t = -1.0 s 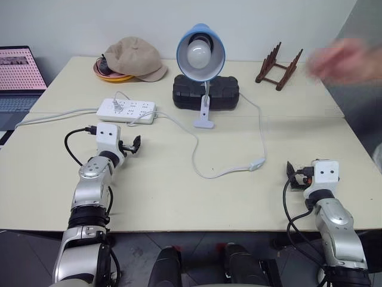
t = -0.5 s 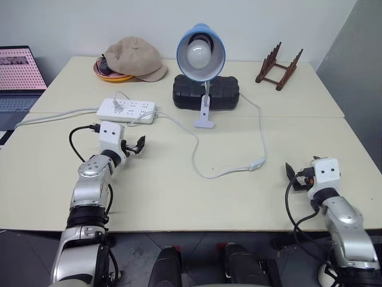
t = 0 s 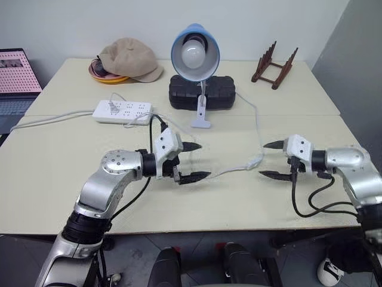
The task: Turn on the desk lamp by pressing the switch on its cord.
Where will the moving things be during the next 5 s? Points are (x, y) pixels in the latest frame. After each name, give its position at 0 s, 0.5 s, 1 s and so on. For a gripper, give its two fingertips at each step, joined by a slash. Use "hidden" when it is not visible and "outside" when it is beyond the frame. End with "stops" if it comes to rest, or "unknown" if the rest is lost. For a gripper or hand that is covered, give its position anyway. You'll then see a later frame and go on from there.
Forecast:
white inline cord switch: (256, 164) (254, 163) (255, 166) (246, 158) (234, 146) (233, 154) (233, 154) (233, 153) (230, 151) (231, 146) (233, 155)
left gripper: (202, 146)/(211, 173) (208, 158)/(214, 187) (210, 156)/(217, 185) (211, 156)/(220, 181) (220, 156)/(231, 169) (226, 151)/(235, 160) (230, 154)/(235, 158) (231, 154)/(234, 156) (224, 151)/(227, 152) (187, 151)/(200, 166) (180, 142)/(193, 167)
right gripper: (258, 172)/(263, 146) (258, 176)/(252, 152) (257, 170)/(254, 160) (250, 163)/(252, 156) (236, 157)/(241, 149) (235, 164)/(240, 156) (236, 164)/(240, 156) (236, 164)/(241, 156) (233, 162)/(238, 154) (234, 153)/(238, 146) (235, 160)/(236, 148)

